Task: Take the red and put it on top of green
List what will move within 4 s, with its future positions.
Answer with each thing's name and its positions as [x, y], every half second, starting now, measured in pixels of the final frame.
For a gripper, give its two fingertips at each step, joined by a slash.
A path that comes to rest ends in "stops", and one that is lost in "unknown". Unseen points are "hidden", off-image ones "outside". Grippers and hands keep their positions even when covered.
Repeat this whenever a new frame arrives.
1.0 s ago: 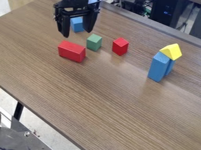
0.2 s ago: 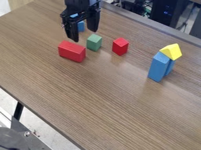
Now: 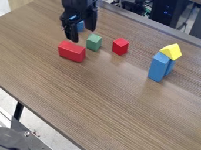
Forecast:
long red block: [72, 51] [72, 51] [73, 49] [76, 45] [83, 30] [90, 29] [96, 29] [98, 30] [99, 31]
black robot gripper: [75, 42]/[91, 31] [74, 49]/[87, 36] [74, 54]/[84, 42] [78, 51]/[84, 41] [84, 37]/[90, 28] [90, 36]/[99, 28] [95, 37]/[105, 29] [97, 37]/[108, 29] [98, 37]/[109, 30]

